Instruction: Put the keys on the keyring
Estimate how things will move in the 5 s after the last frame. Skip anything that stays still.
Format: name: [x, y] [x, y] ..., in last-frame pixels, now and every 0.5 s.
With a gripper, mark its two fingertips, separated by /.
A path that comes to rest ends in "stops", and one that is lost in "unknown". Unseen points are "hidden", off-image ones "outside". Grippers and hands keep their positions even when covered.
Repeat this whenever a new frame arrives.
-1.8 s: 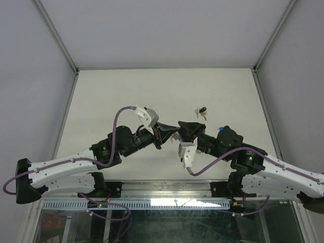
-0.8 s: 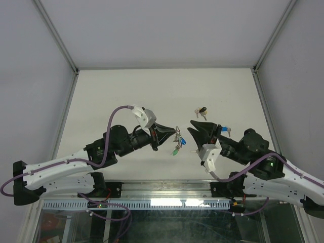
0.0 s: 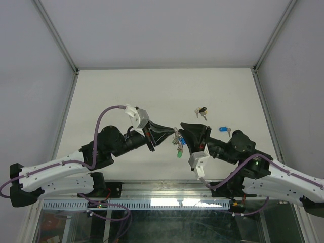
robot's left gripper: [174, 129]/[174, 130] [174, 129]/[174, 129] [174, 129]/[174, 129] [174, 128]/[174, 129] [174, 128]/[175, 129] [174, 128]/[175, 129] [174, 127]/[175, 128] [174, 126]/[174, 127] [168, 122]/[173, 129] [159, 121]/[164, 125] [163, 123]/[167, 128]
robot's right gripper: [178, 130]/[179, 125] [176, 131]/[177, 126] [175, 131]/[176, 127] [173, 130]/[174, 127] [173, 130]/[174, 127] [173, 130]/[174, 128] [173, 130]/[174, 127] [173, 128]/[174, 126] [174, 125]/[174, 125] [177, 125]/[177, 125] [178, 126]/[178, 126]

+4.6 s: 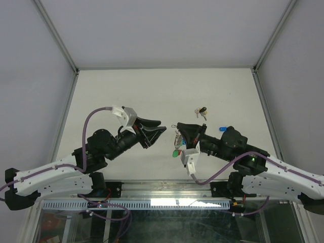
large keyring with tagged keys: [178, 140] [179, 141] [187, 143] [196, 144] [205, 145] stops
robot's left gripper: [161, 122]/[166, 127] [162, 121]/[167, 125] [167, 127]/[175, 133] [182, 138]/[186, 148] [193, 137]/[192, 152] [199, 143]/[196, 151] [200, 143]/[198, 151] [199, 143]/[201, 150] [199, 144]/[203, 149] [199, 148]/[202, 151] [201, 148]/[203, 150]
robot's right gripper: [177, 125]/[177, 125] [179, 127]/[179, 127] [194, 128]/[194, 128] [209, 127]/[209, 127] [215, 131]/[215, 131] [217, 132]/[217, 131] stops

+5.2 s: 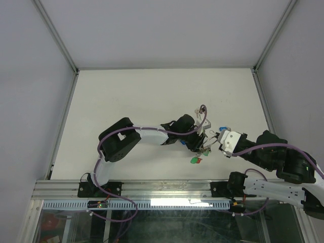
large keyring with tagged keys: [206, 145] [206, 145] [206, 145] [202, 146] [194, 148] [175, 143] [172, 141] [169, 144] [167, 149] [167, 154] [165, 155]
key with blue tag: [181, 139] [181, 139] [181, 139] [181, 139] [178, 136] [164, 122] [159, 119] [160, 127] [161, 130] [160, 136] [160, 138]
robot's left gripper: [202, 148]/[204, 151] [201, 151]/[202, 153] [202, 151]/[202, 152] [197, 144]/[197, 144] [175, 119]/[176, 120] [163, 116]/[163, 117] [159, 114]/[159, 115] [159, 121]/[159, 123] [161, 124]/[161, 126] [160, 131]/[160, 132] [161, 134]/[161, 135]
robot's right gripper: [215, 133]/[215, 133] [215, 134]/[215, 134] [214, 134]/[214, 134] [215, 133]/[215, 133] [199, 135]/[199, 134] [179, 127]/[179, 127] [174, 126]/[174, 126] [170, 128]/[170, 128] [167, 132]/[167, 132] [166, 136]/[166, 136] [163, 138]/[163, 138]

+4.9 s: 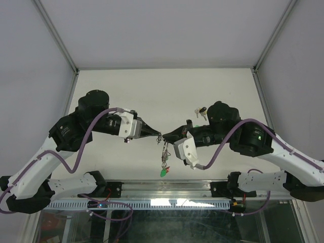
key with blue tag: [159, 138] [160, 140] [160, 142] [160, 144] [161, 145] [162, 146] [162, 145] [162, 144] [161, 144] [161, 136] [163, 126]
robot's left gripper: [160, 134]/[160, 135] [161, 136]/[161, 137] [161, 138]/[160, 139] [160, 140]/[160, 141] [162, 141]/[161, 142] [162, 143]/[161, 144] [162, 143]/[161, 144] [161, 142]/[161, 143] [160, 141]/[159, 142] [160, 133]/[160, 134] [162, 119]/[162, 121]
robot's right gripper: [163, 138]/[163, 138] [163, 141]/[163, 141] [164, 141]/[164, 141] [164, 141]/[164, 141] [165, 142]/[165, 142] [166, 142]/[166, 142] [167, 142]/[167, 142] [168, 141]/[168, 141] [171, 141]/[171, 141] [172, 137]/[172, 137] [173, 135]/[173, 135]

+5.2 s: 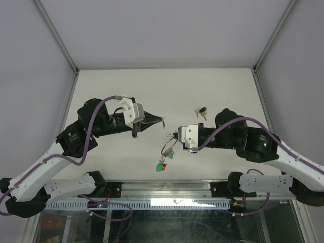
large keyring with tagged keys: [168, 149] [170, 145] [171, 135] [171, 127] [171, 120] stops
key with blue tag: [164, 123] [161, 128] [161, 123] [163, 118] [166, 117] stops
robot's left gripper: [162, 119]/[162, 120] [160, 124]/[160, 125] [161, 124]/[161, 126] [161, 110]/[162, 111] [164, 113]/[165, 114] [168, 113]/[169, 113] [167, 111]/[167, 111] stops
robot's right gripper: [173, 135]/[173, 135] [173, 131]/[173, 131] [172, 124]/[172, 124] [172, 113]/[172, 113] [173, 108]/[173, 108] stops

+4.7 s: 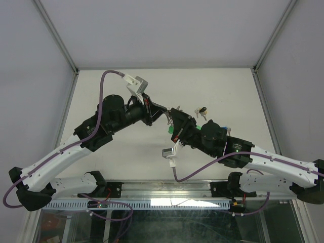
large keyring with tagged keys: [173, 120] [173, 120] [174, 120] [173, 121] [186, 126] [198, 128] [210, 128] [213, 127] stops
key with blue tag: [168, 115] [168, 118] [163, 138] hidden [181, 139] [181, 139] [181, 139] hidden hidden hidden hidden
robot's left gripper: [166, 109]/[167, 109] [166, 110]/[166, 110] [163, 108]/[163, 108] [161, 107]/[162, 107] [158, 119]/[166, 123] [166, 130]/[178, 143] [171, 131]/[179, 147] [175, 135]/[179, 150] [178, 136]/[180, 148] [178, 139]/[179, 148] [178, 141]/[178, 143]
robot's right gripper: [171, 110]/[171, 110] [171, 110]/[171, 110] [171, 111]/[171, 111] [171, 111]/[171, 111] [188, 114]/[188, 113] [202, 115]/[202, 115] [221, 112]/[221, 112] [228, 111]/[228, 111] stops

